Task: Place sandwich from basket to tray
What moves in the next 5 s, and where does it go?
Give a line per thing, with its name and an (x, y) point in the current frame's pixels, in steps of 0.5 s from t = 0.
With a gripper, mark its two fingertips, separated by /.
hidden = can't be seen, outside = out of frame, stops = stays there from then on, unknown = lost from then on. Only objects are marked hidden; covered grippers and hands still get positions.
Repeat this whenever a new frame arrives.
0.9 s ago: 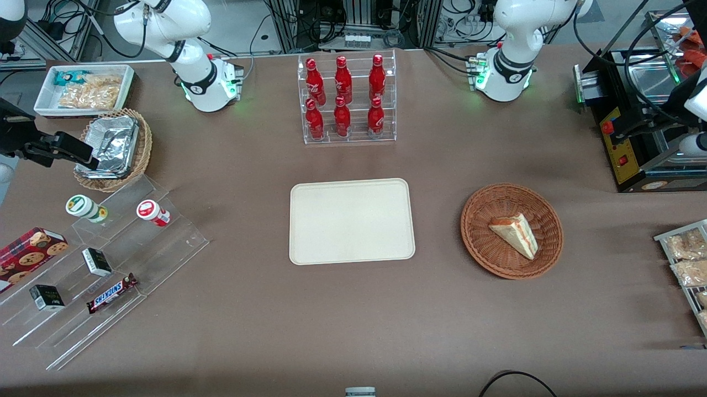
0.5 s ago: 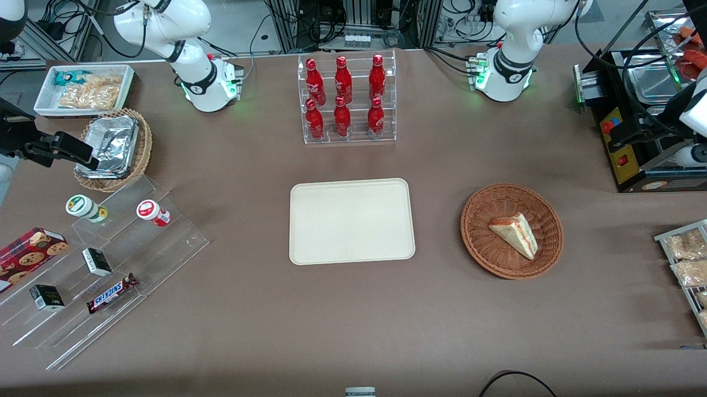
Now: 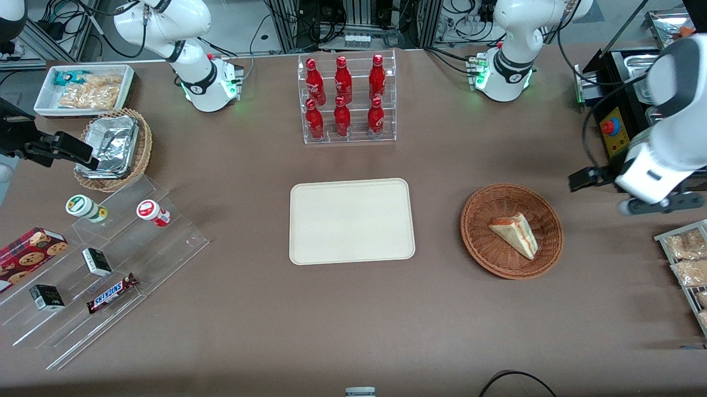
triangular sandwich: (516, 235) (516, 235) (516, 235) (516, 235) (517, 238) (515, 228) (462, 218) (399, 224) (366, 227) (352, 226) (351, 223)
gripper: (571, 189)/(611, 184) (538, 221)/(563, 203) (516, 227)/(536, 207) (510, 237)/(527, 217) (509, 235)/(521, 221) (522, 222)/(526, 218) (459, 200)/(464, 198) (390, 195)/(395, 194) (354, 209)/(358, 208) (349, 209)/(354, 209) (339, 213)/(361, 212)

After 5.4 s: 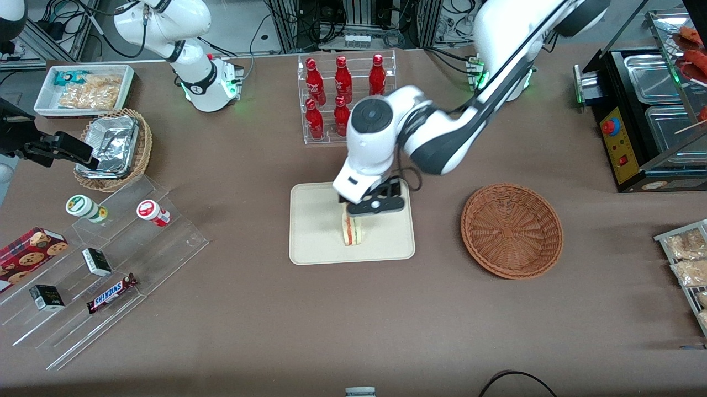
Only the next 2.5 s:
gripper: (352, 206)/(386, 201) (444, 194)/(481, 178) (495, 173)/(536, 156) (569, 151)/(614, 139) (597, 154)/(641, 147) (600, 150)/(645, 146)

